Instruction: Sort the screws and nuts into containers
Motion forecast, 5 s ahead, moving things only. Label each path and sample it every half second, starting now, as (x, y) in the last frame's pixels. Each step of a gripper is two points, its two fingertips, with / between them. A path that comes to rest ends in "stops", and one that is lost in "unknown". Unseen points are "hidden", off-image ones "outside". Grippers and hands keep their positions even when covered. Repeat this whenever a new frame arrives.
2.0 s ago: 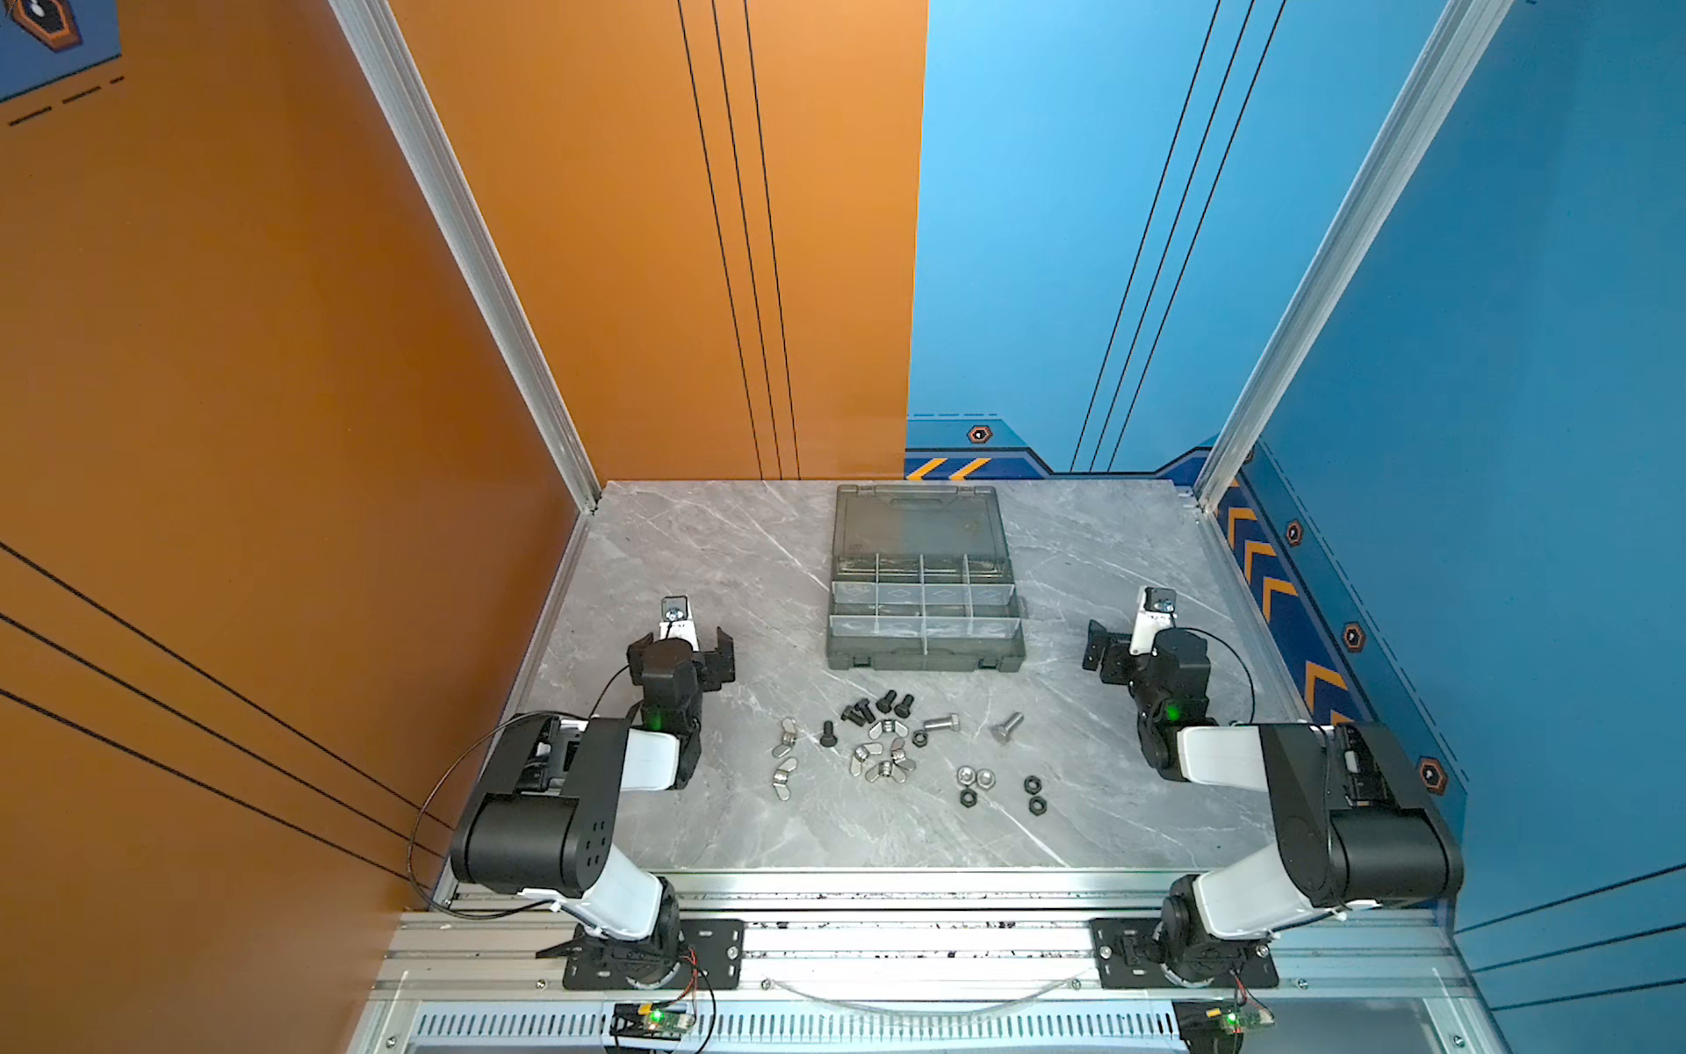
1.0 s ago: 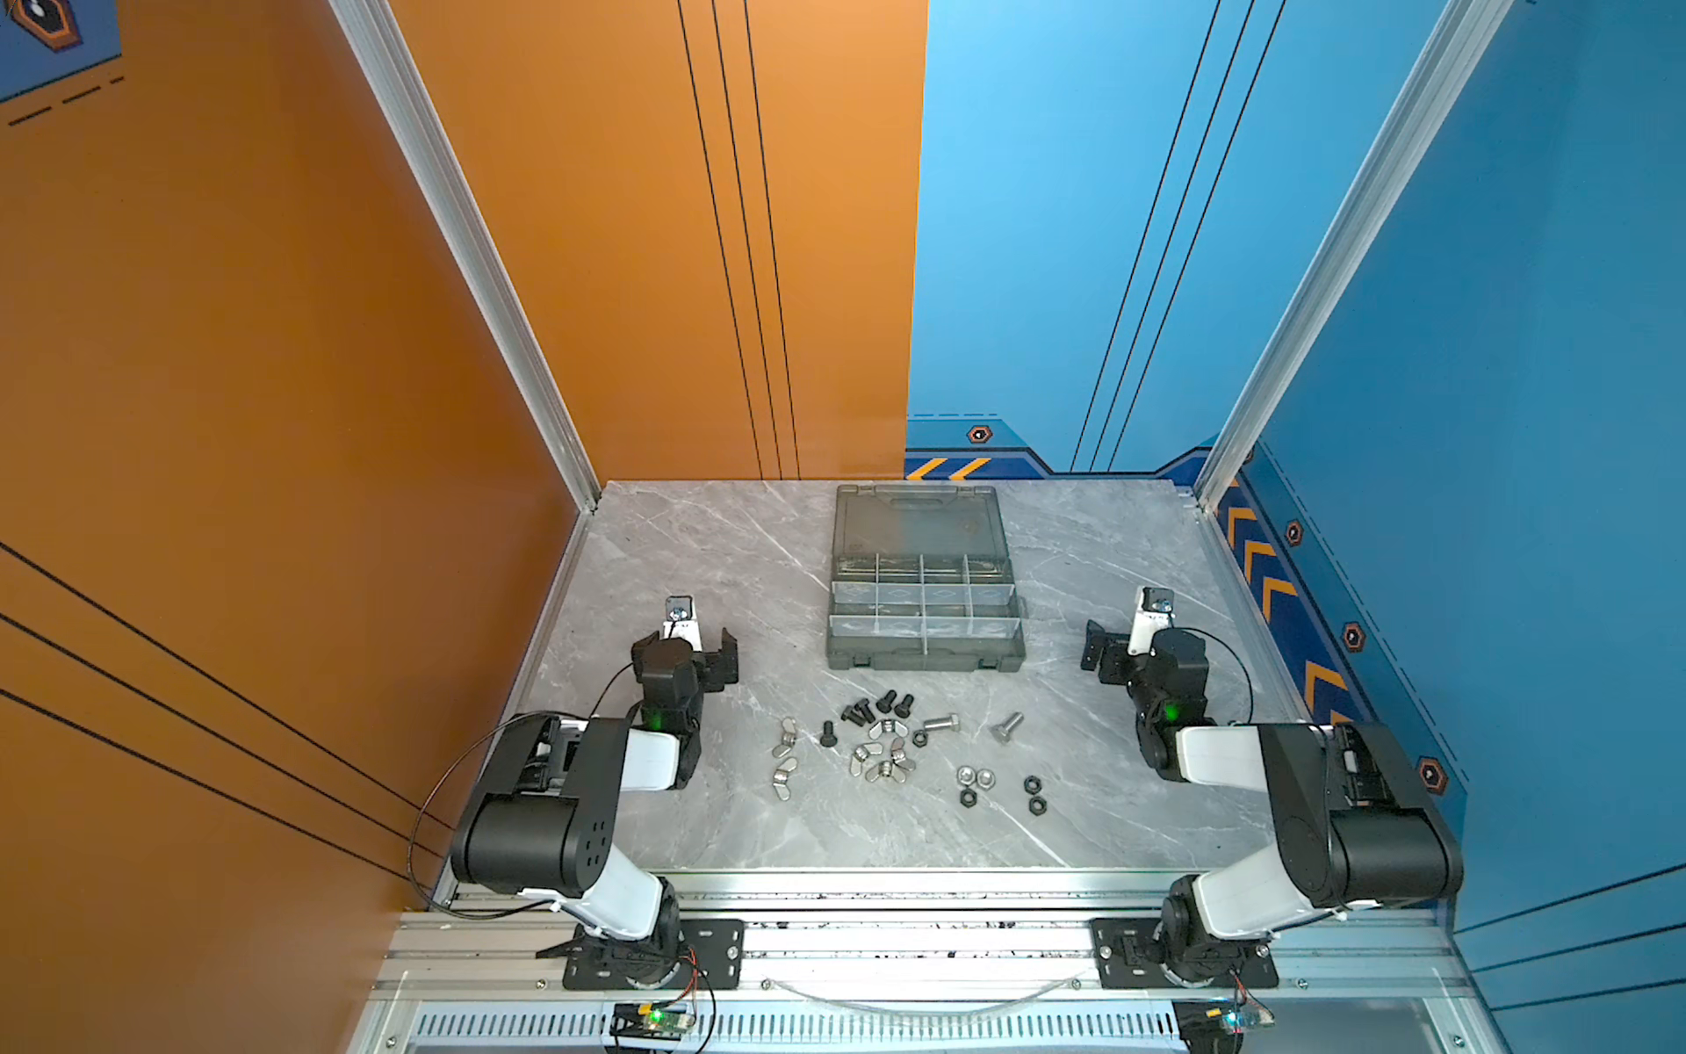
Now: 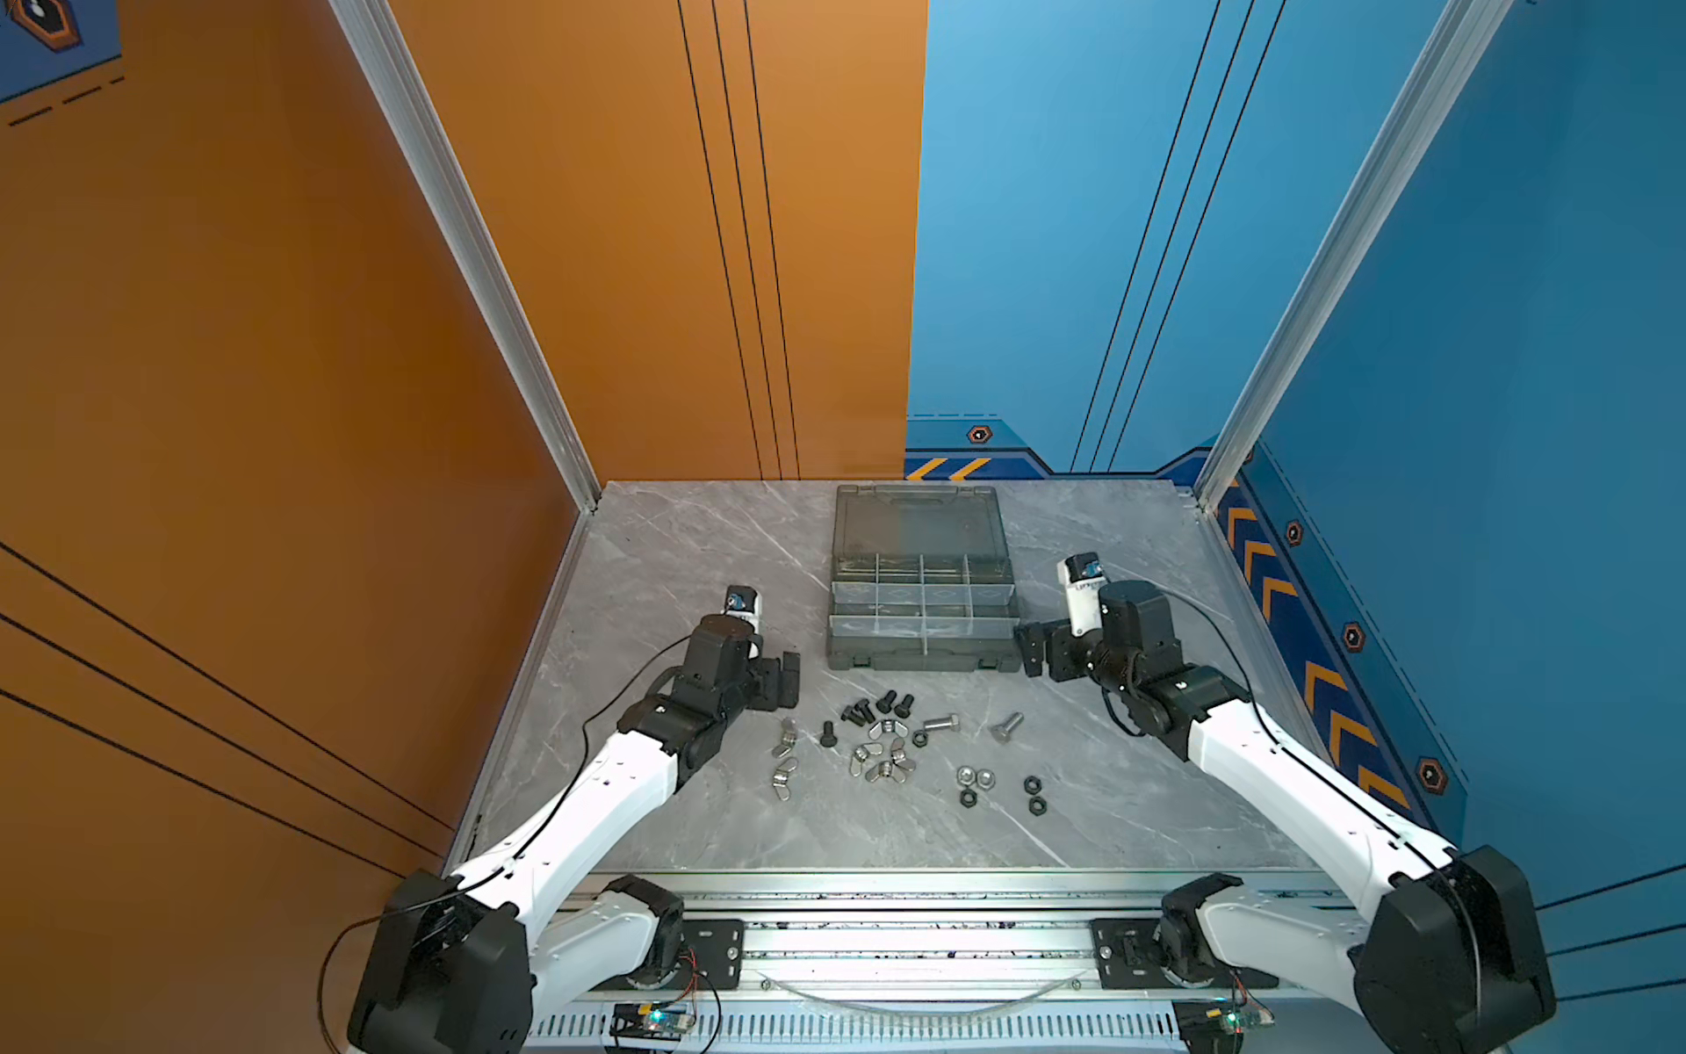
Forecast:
robot's left gripper: (730, 654)/(796, 660) (746, 720)/(809, 720) (761, 741)/(811, 744) (765, 739)/(808, 743) (768, 735)/(807, 739) (772, 735)/(803, 738) (775, 735)/(800, 738) (783, 735)/(795, 736) (806, 624)/(818, 624) (858, 570)/(868, 570) (862, 581)/(873, 580)
robot's right gripper: (1017, 630)/(1080, 619) (977, 672)/(1039, 655) (980, 668)/(1043, 655) (982, 669)/(1045, 656) (982, 668)/(1046, 657) (984, 667)/(1049, 656) (985, 667)/(1049, 656) (987, 667)/(1052, 657) (997, 660)/(1061, 652) (1001, 666)/(1067, 661) (1009, 672)/(1076, 668)

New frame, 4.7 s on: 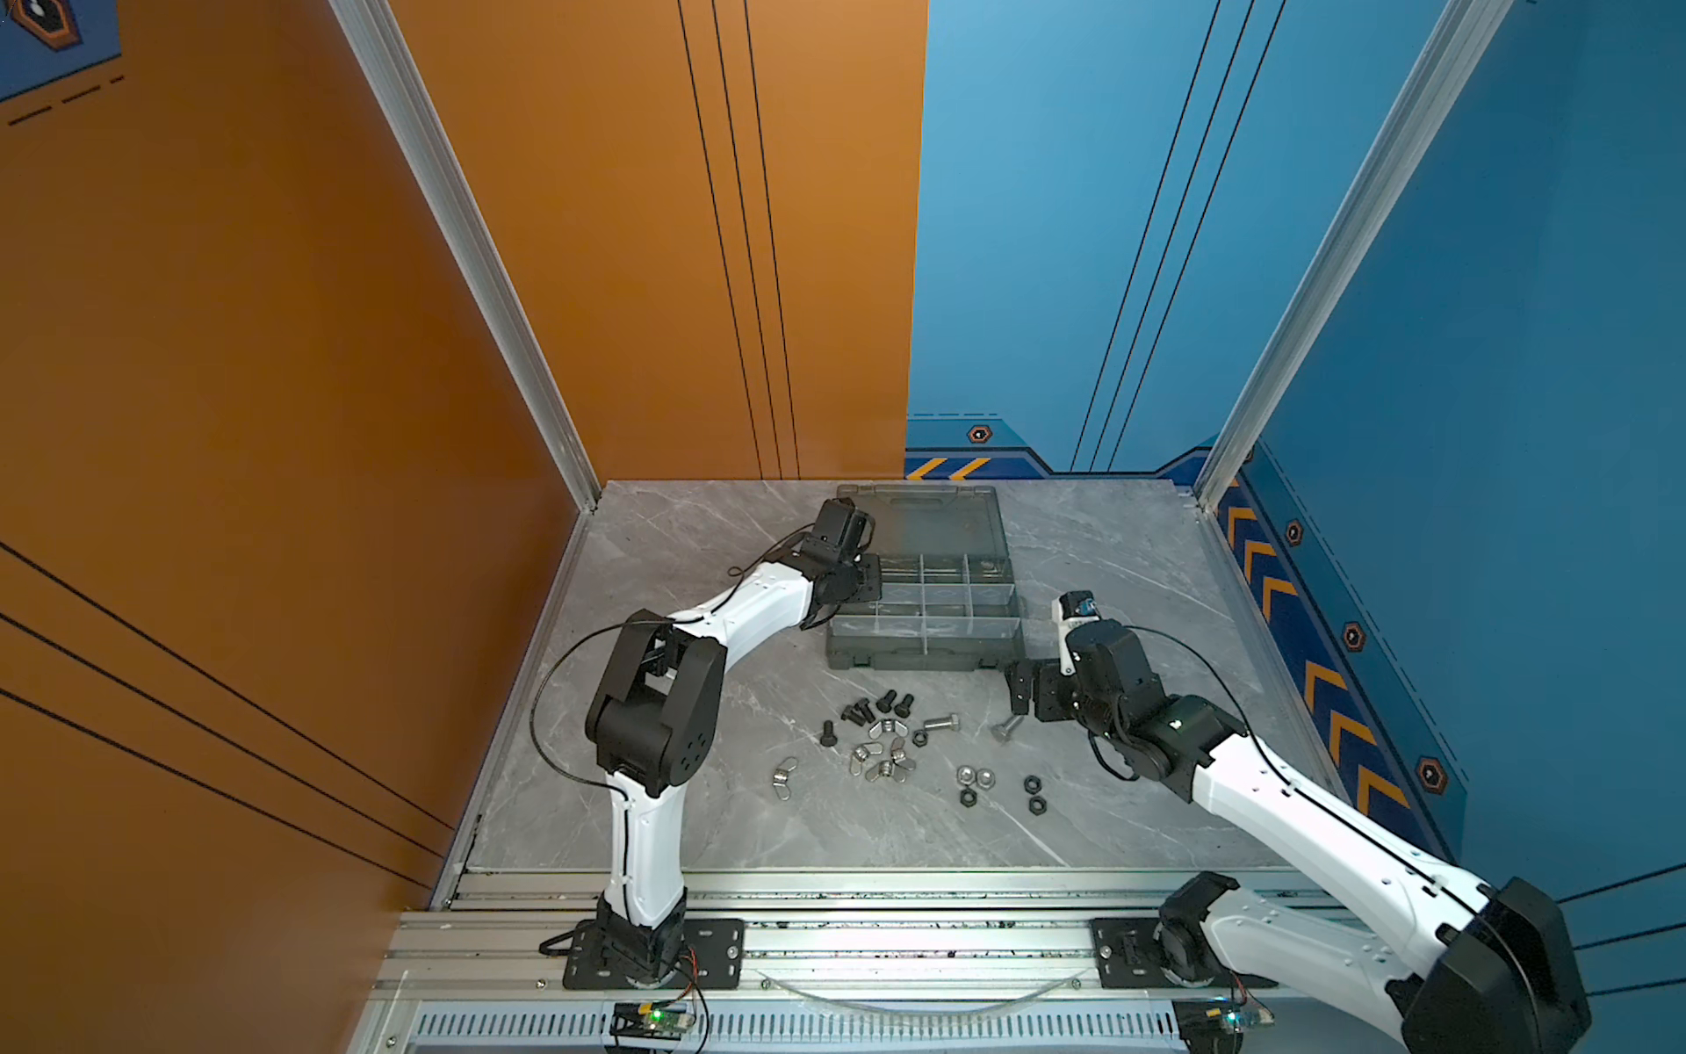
robot's left gripper: (860, 579)/(871, 578) (863, 585)/(873, 584) (858, 588)/(875, 586) (848, 594)/(878, 591) (819, 635)/(864, 634) (741, 754)/(792, 744) (745, 773)/(788, 764) (750, 781)/(792, 775) (760, 780)/(795, 778) (770, 776)/(796, 774) (780, 774)/(790, 773)

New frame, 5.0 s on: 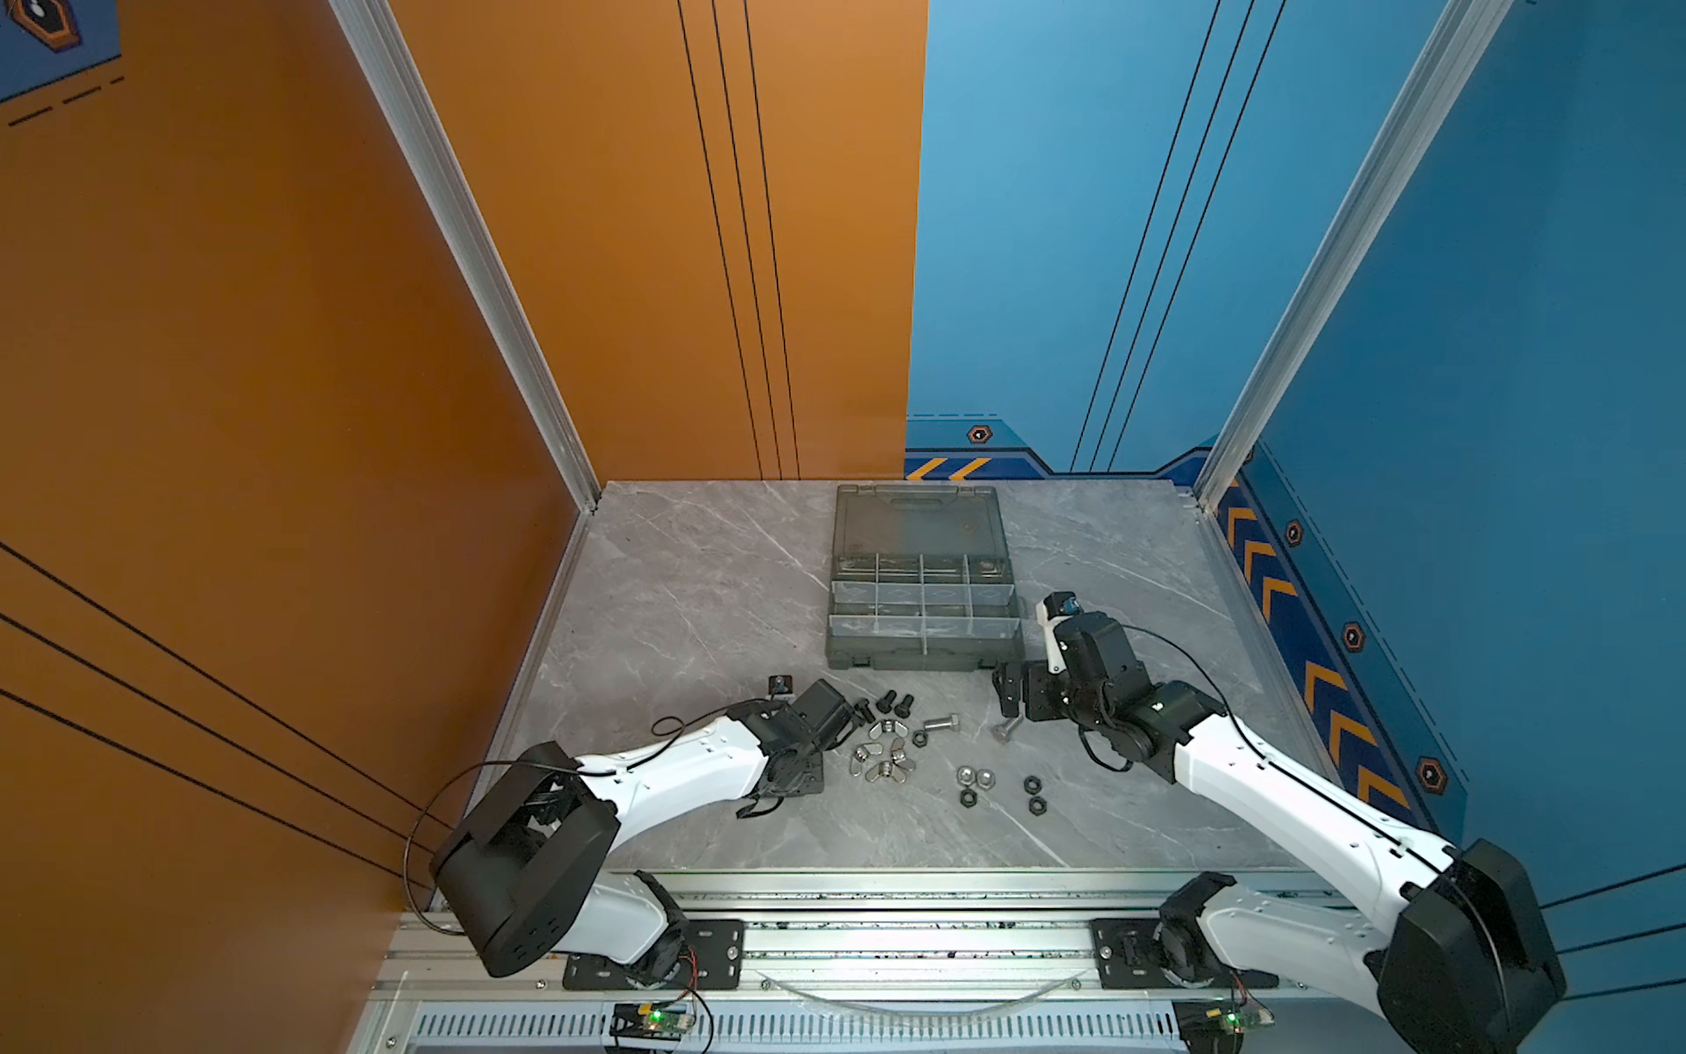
robot's left gripper: (780, 774)/(790, 773) (786, 749)/(796, 748) (819, 596)/(829, 594) (852, 580)/(862, 578) (856, 594)/(865, 593) (846, 589)/(879, 584) (858, 606)/(898, 606) (832, 712)/(874, 725) (829, 725)/(871, 744) (852, 739)/(887, 760) (855, 745)/(884, 764)

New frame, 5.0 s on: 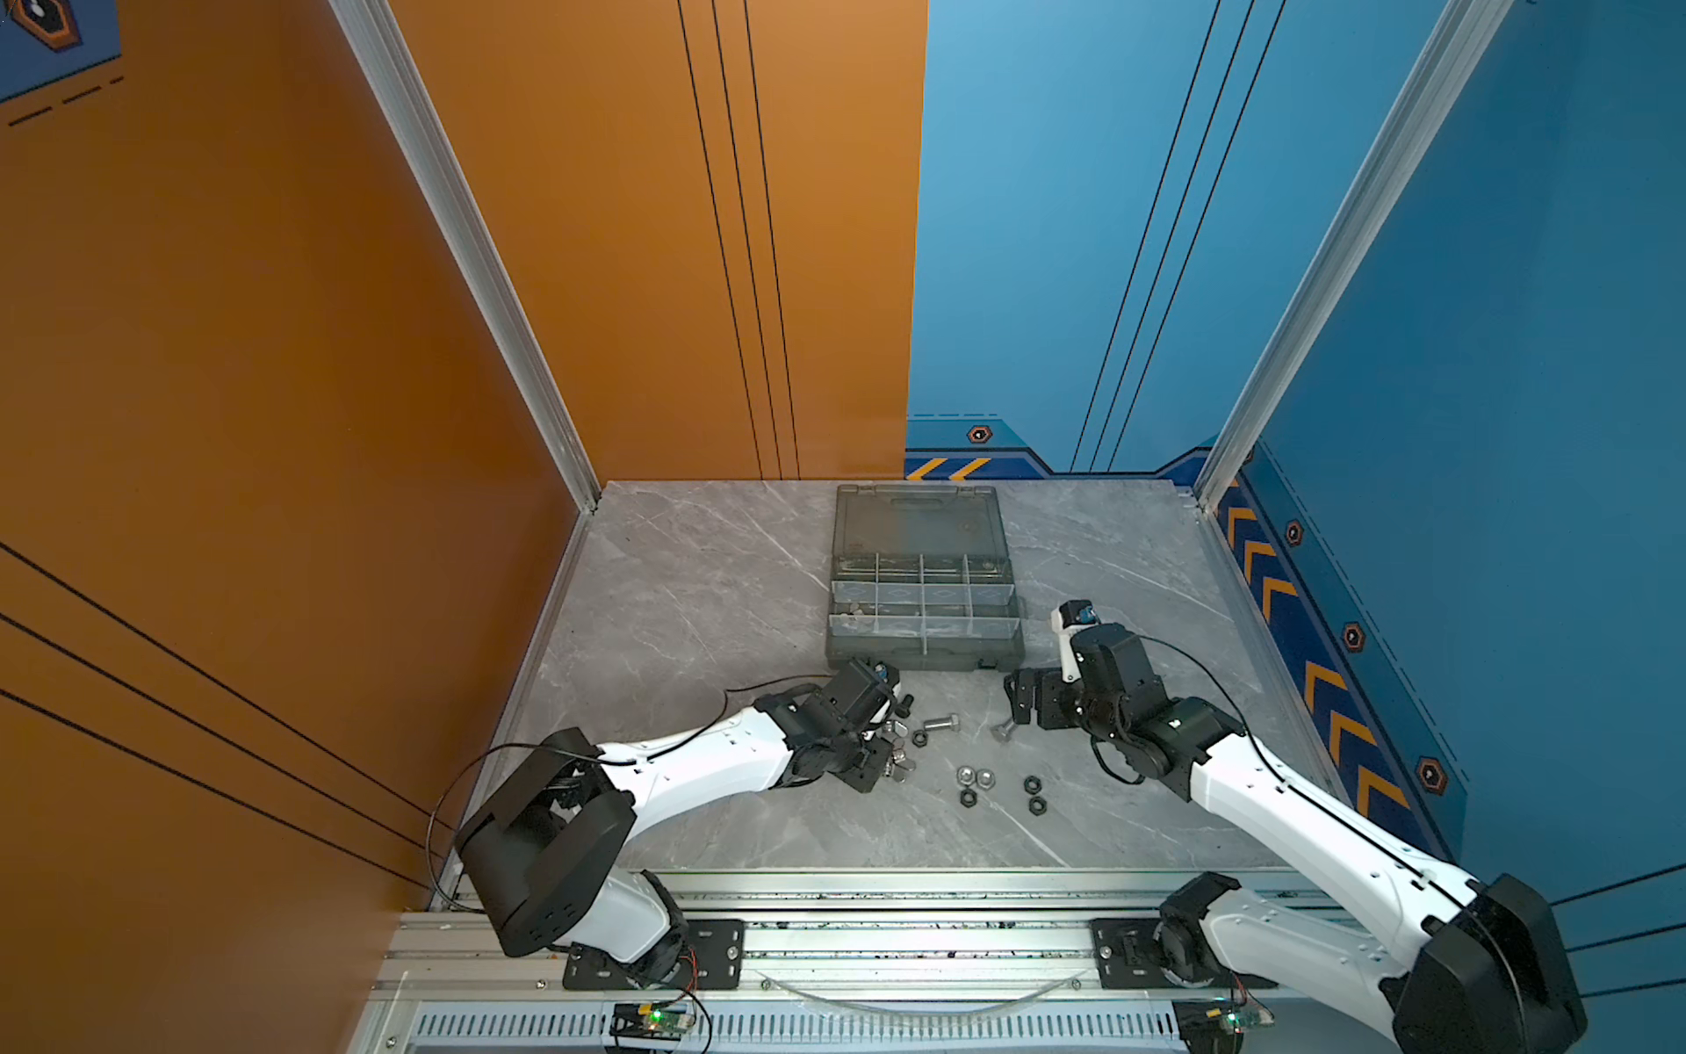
robot's left gripper: (855, 745)/(884, 764) (850, 744)/(876, 759) (848, 746)/(873, 761) (847, 744)/(871, 757) (851, 746)/(872, 758) (860, 749)/(867, 753) (868, 698)/(877, 703) (840, 572)/(849, 573) (846, 592)/(854, 592) (852, 587)/(865, 587) (853, 593)/(879, 595)

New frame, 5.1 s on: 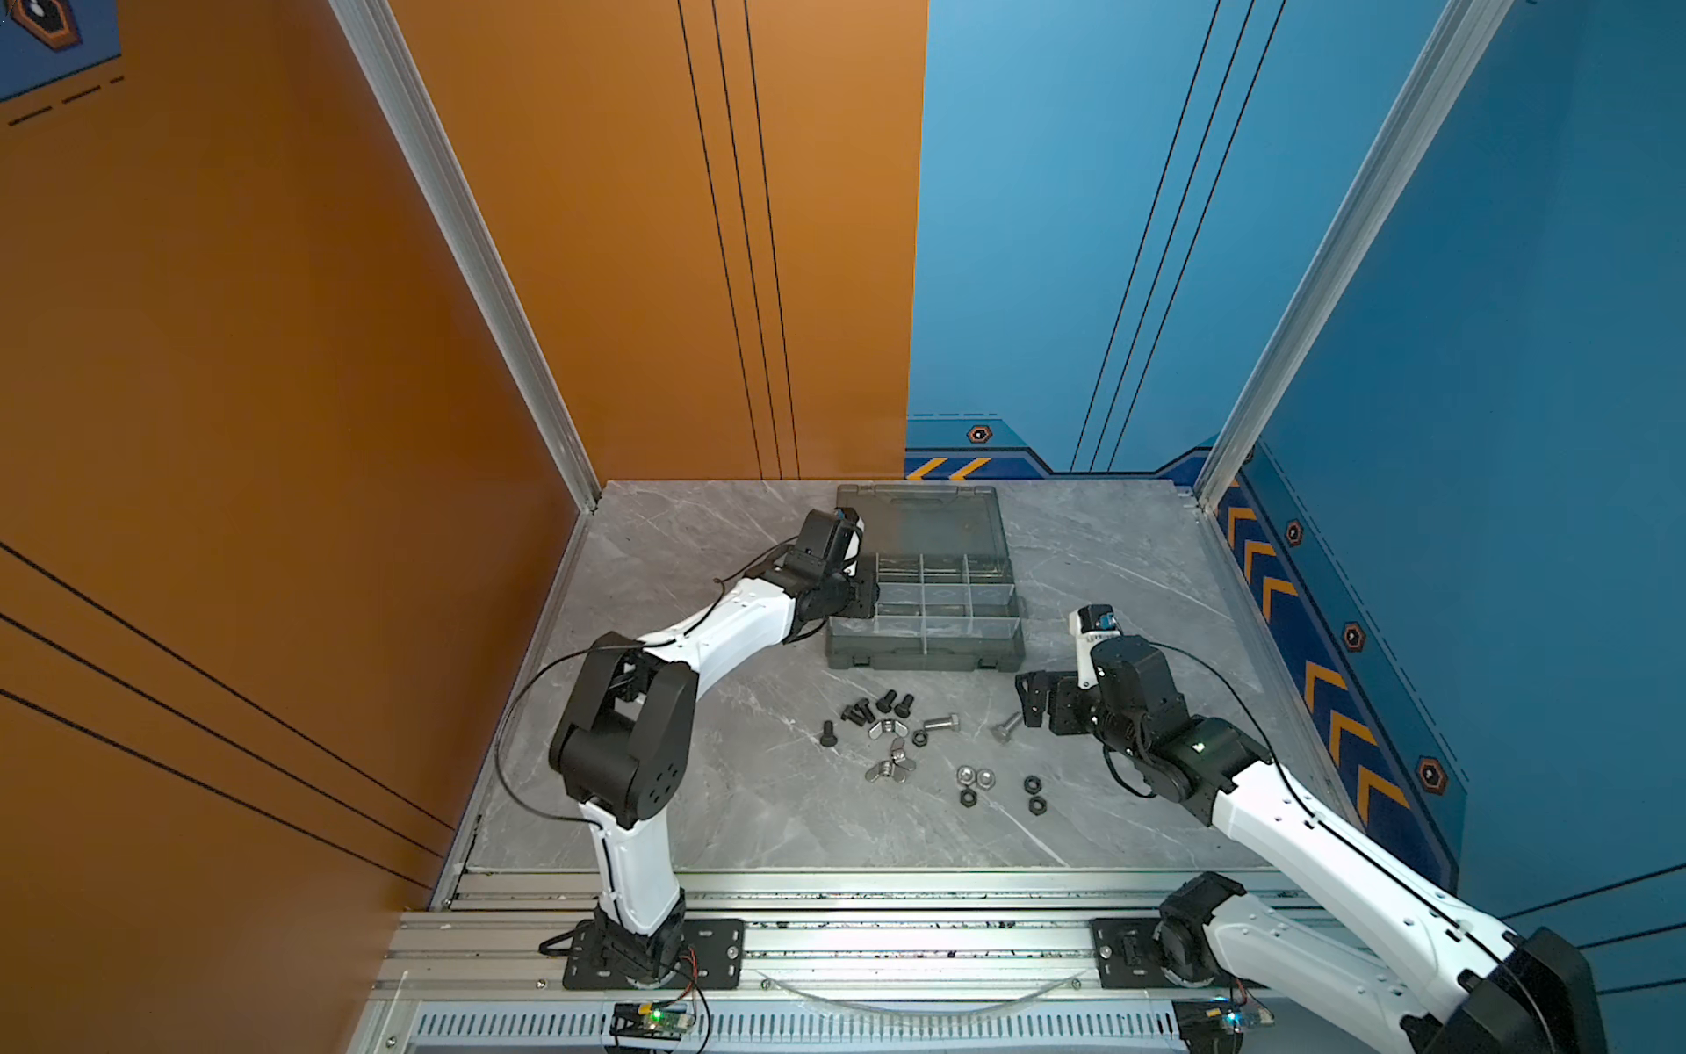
robot's left gripper: (852, 591)/(880, 593) (858, 649)/(896, 658) (833, 732)/(873, 741) (840, 746)/(879, 753) (857, 748)/(894, 754) (871, 757)/(907, 766) (874, 768)/(911, 778) (872, 754)/(908, 765) (875, 746)/(909, 758) (880, 751)/(913, 762) (882, 764)/(915, 775)
robot's right gripper: (1018, 681)/(1083, 679) (1018, 685)/(1082, 683) (1013, 691)/(1078, 688) (1004, 692)/(1066, 684) (982, 709)/(1040, 684) stops

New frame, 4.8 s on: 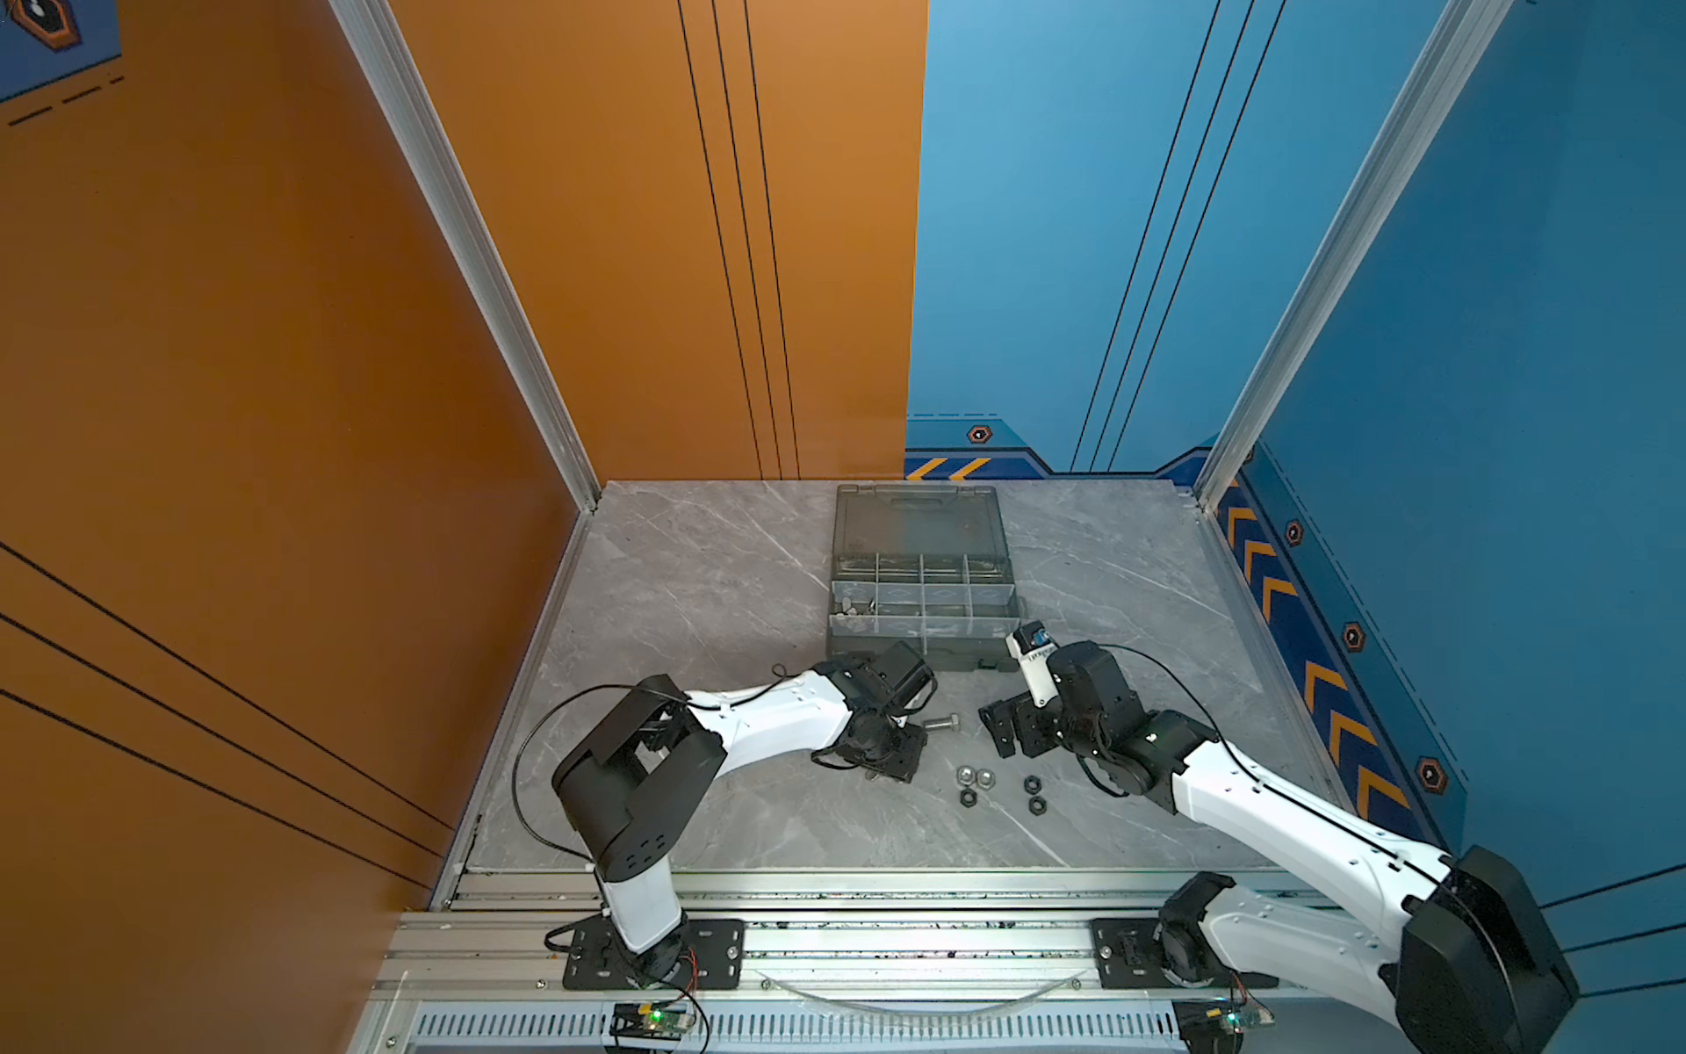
robot's left gripper: (884, 759)/(916, 770) (883, 770)/(916, 780) (884, 778)/(915, 789) (884, 781)/(908, 789) (892, 779)/(901, 782) (894, 778)/(904, 781) (875, 671)/(886, 672) (846, 587)/(856, 586) (847, 591)/(856, 589) (843, 593)/(871, 589) (865, 640)/(902, 641)

